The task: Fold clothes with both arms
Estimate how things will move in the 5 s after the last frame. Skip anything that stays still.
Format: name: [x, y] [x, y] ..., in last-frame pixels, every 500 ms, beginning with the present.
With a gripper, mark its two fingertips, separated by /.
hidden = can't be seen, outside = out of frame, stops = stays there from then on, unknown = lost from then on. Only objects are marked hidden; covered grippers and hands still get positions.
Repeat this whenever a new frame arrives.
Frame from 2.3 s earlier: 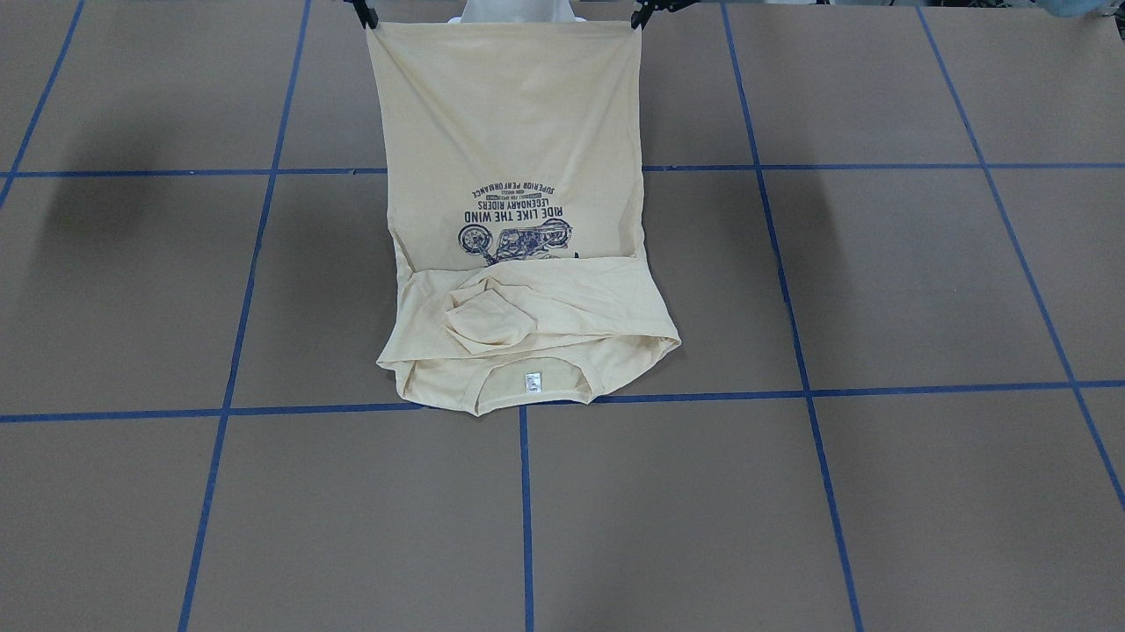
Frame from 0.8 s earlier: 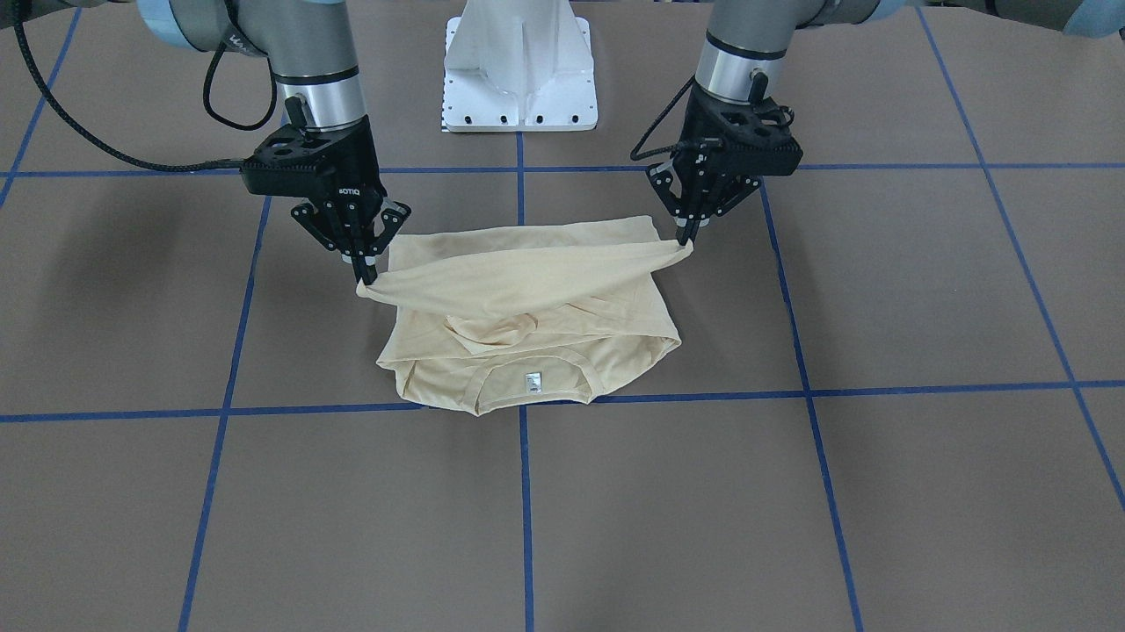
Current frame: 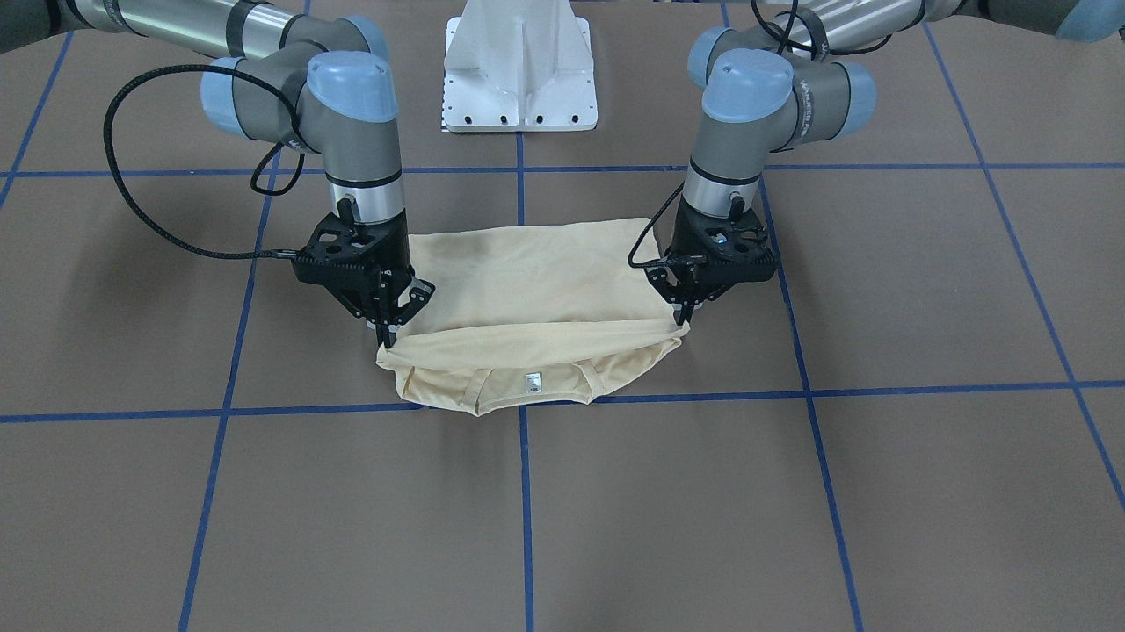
cream printed T-shirt: [531, 312] [531, 312] [531, 312] [531, 312] [531, 312] [531, 312] [531, 312] [534, 315] [556, 322] [586, 344] [609, 393]
robot's left gripper: [682, 322]/[681, 322] [690, 323]/[676, 324] [715, 299]/[657, 293] [673, 242]/[617, 235] [668, 228]/[618, 223] [654, 226]/[621, 223] [647, 225]/[622, 222] [642, 229]/[641, 229] [704, 284]/[702, 283] [744, 403]/[743, 403] [711, 509]/[708, 509]
robot's right gripper: [389, 348]/[388, 348] [384, 365]/[382, 364] [395, 360]/[337, 356] [384, 347]/[314, 344] [384, 346]/[315, 344] [384, 346]/[315, 344] [383, 347]/[313, 344] [383, 346]/[314, 343] [384, 346]/[315, 343] [388, 344]/[319, 341] [392, 342]/[323, 339]

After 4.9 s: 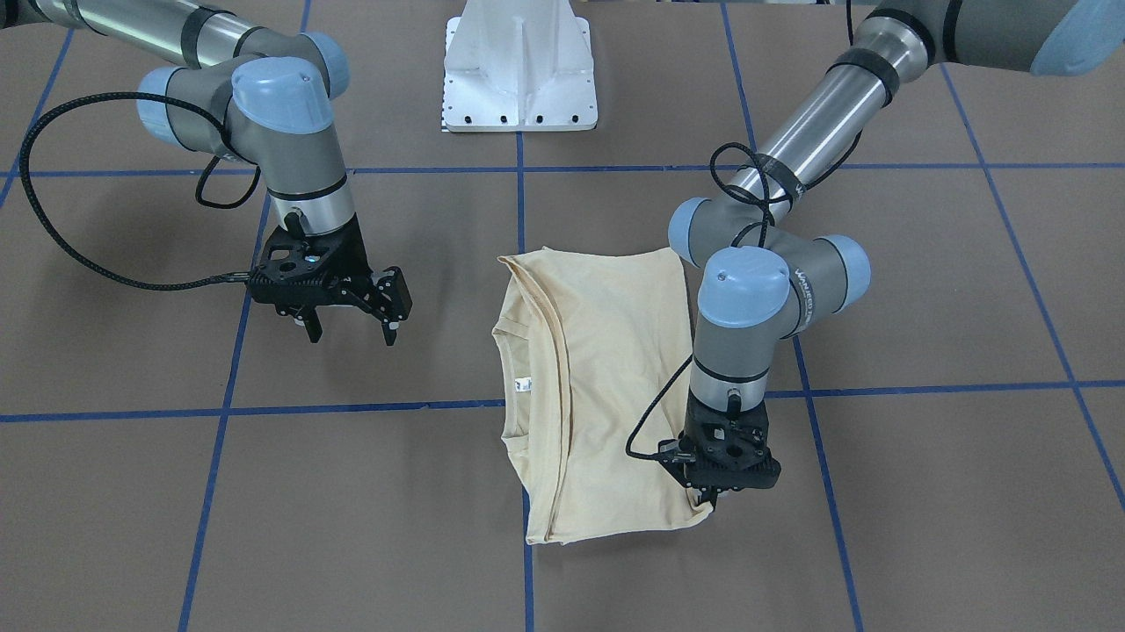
cream printed T-shirt: [608, 393] [610, 394] [612, 395] [612, 395] [612, 395] [587, 383] [558, 370] [530, 356] stops
robot's left gripper: [707, 501]/[705, 501] [780, 493]/[729, 480] [822, 446]/[751, 423] [824, 443]/[752, 421] [824, 443]/[753, 421] [824, 443]/[752, 421] [822, 443]/[751, 421] stops
robot's right gripper: [390, 342]/[321, 340] [432, 336]/[366, 333] [517, 350]/[462, 339] [512, 343]/[480, 336] [515, 336]/[488, 330] [504, 331]/[500, 330] [454, 311]/[453, 311] [414, 293]/[413, 292] [419, 283]/[418, 283] [434, 290]/[401, 288] [488, 297]/[426, 295]

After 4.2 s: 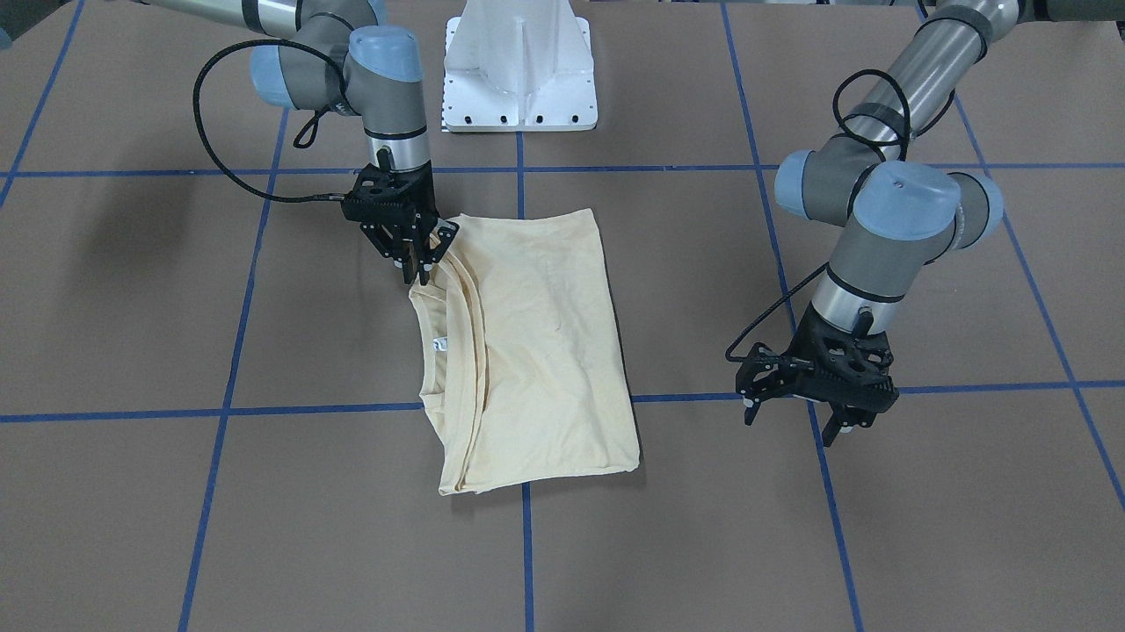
robot's left gripper: [821, 441]/[750, 421] [816, 439]/[746, 419] [814, 438]/[744, 417] [814, 438]/[744, 417] [811, 436]/[741, 416] [807, 434]/[737, 415] [806, 434]/[736, 414] [806, 434]/[736, 414] [806, 434]/[736, 414] [804, 433]/[735, 414] [770, 409]/[703, 389]
robot's right gripper: [423, 283]/[413, 282] [458, 293]/[404, 291] [496, 304]/[435, 301] [483, 303]/[423, 302] [434, 328]/[371, 330] [368, 320]/[300, 323] [433, 338]/[365, 338] [482, 380]/[416, 374] [456, 390]/[392, 383] [359, 393]/[289, 391] [356, 368]/[280, 368]

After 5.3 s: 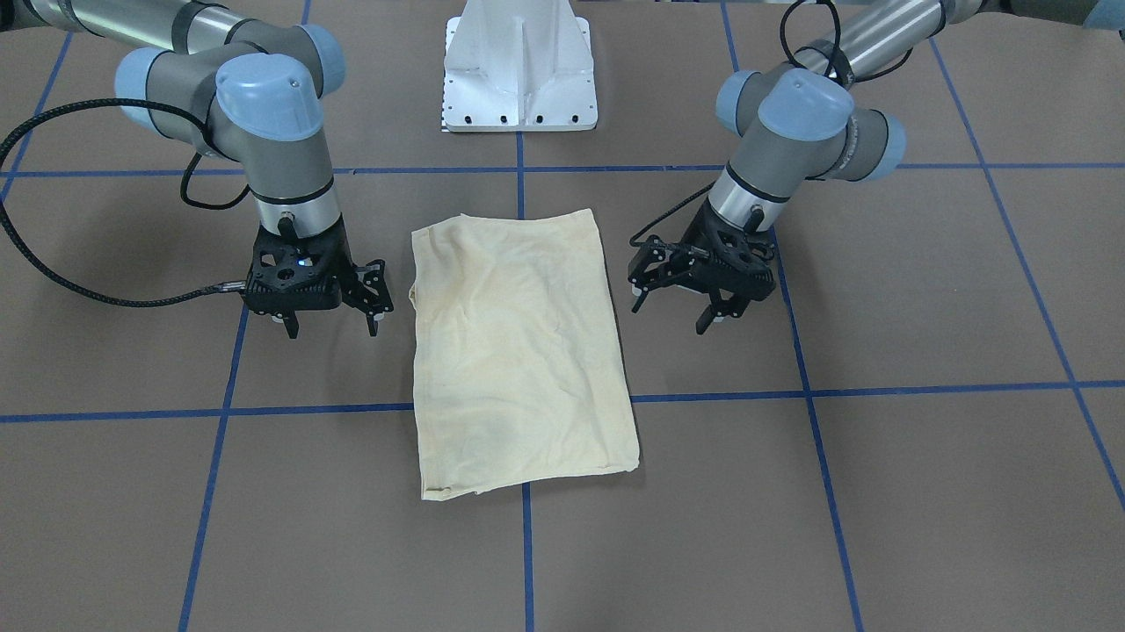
robot's left gripper: [698, 334]/[638, 313] [636, 255]/[583, 242] [615, 230]/[581, 225] [606, 225]/[581, 221] [601, 220]/[577, 217] [592, 220]/[582, 218] stops
robot's right gripper: [373, 335]/[300, 337] [381, 308]/[313, 309] [387, 303]/[319, 305] [388, 302]/[320, 304] [388, 302]/[320, 304] [388, 301]/[320, 303] [407, 293]/[343, 291] [459, 259]/[404, 250] [477, 231]/[434, 219] [477, 232]/[441, 222] [477, 241]/[444, 232]

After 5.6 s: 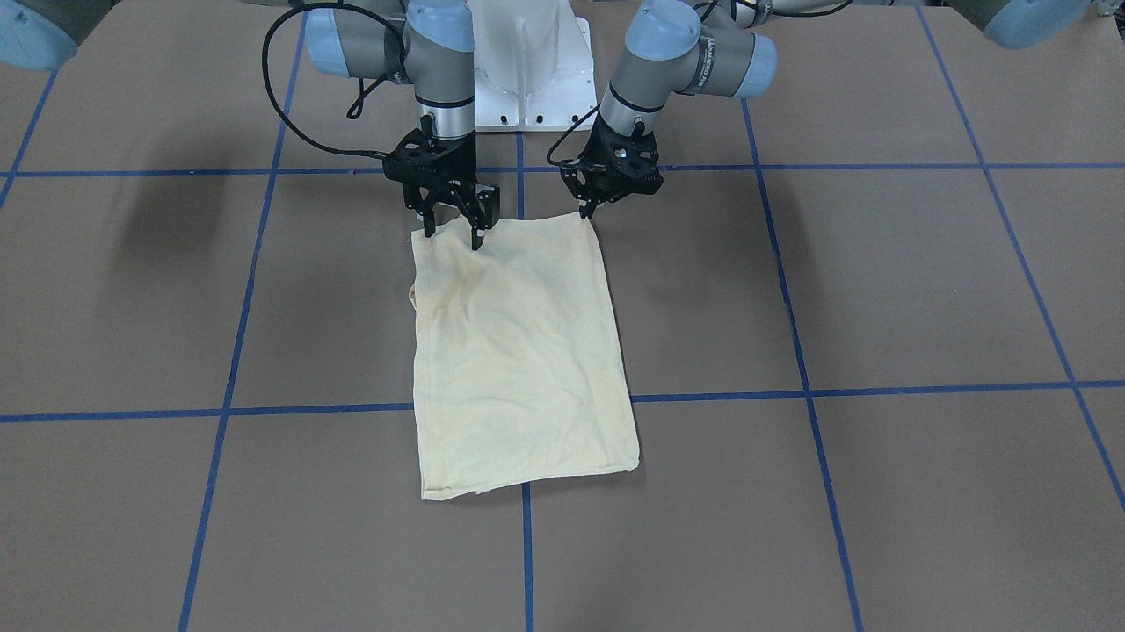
cream printed T-shirt: [520, 355] [520, 355] [520, 355] [518, 341] [507, 290] [497, 240] [492, 229] [491, 253] [490, 271] [489, 276] [487, 282]
robot's left gripper: [586, 216]/[585, 216] [584, 215]/[583, 215] [582, 214]/[581, 214] [576, 199]/[574, 199] [564, 124]/[563, 123] [569, 91]/[567, 91] [567, 132]/[566, 131] [576, 203]/[575, 203] [584, 254]/[583, 254] [586, 283]/[585, 283] [613, 301]/[580, 298]
robot's right gripper: [475, 248]/[434, 237] [476, 249]/[445, 241] [462, 248]/[459, 247] [464, 236]/[461, 235] [464, 132]/[460, 132] [452, 103]/[449, 102] [447, 154]/[444, 154] [444, 218]/[440, 218] [436, 243]/[432, 242] [444, 277]/[440, 276] [442, 324]/[413, 319]

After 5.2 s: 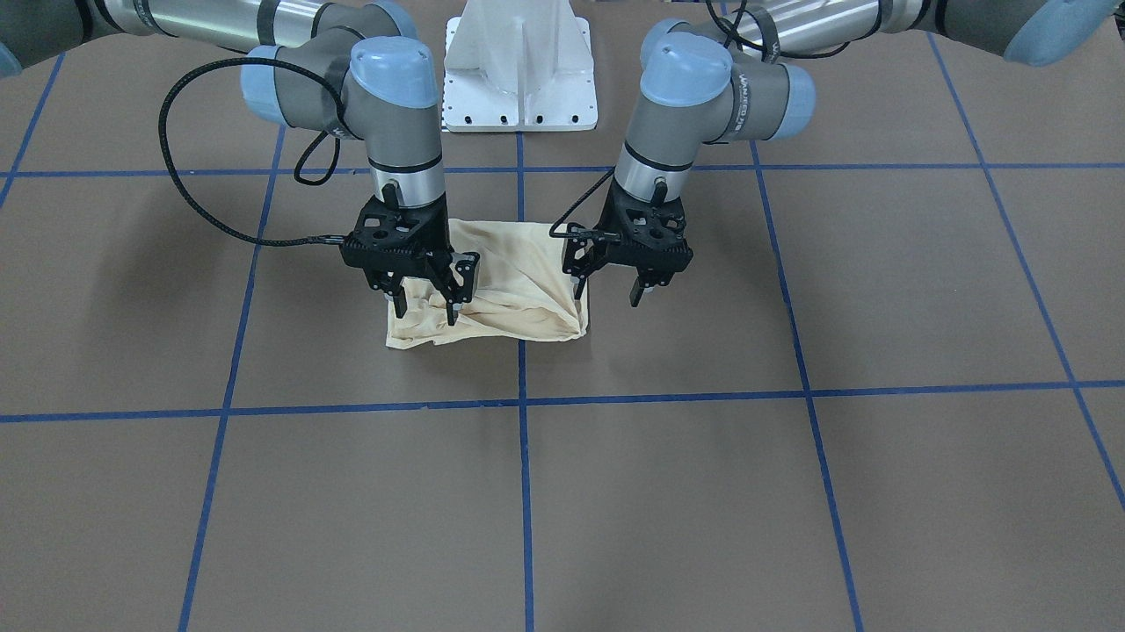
robot's left gripper: [640, 303]/[585, 294] [667, 301]/[603, 286] [668, 300]/[604, 285] [667, 298]/[603, 283] [667, 296]/[602, 280] [666, 295]/[602, 279] [723, 271]/[658, 254] [899, 257]/[822, 238] outside/[1071, 201] outside outside
robot's right gripper: [453, 320]/[407, 314] [496, 275]/[435, 272] [497, 273]/[453, 269] [473, 324]/[465, 323] [425, 412]/[418, 411] [414, 413]/[382, 411] [306, 356]/[227, 359] [78, 309]/outside outside outside outside

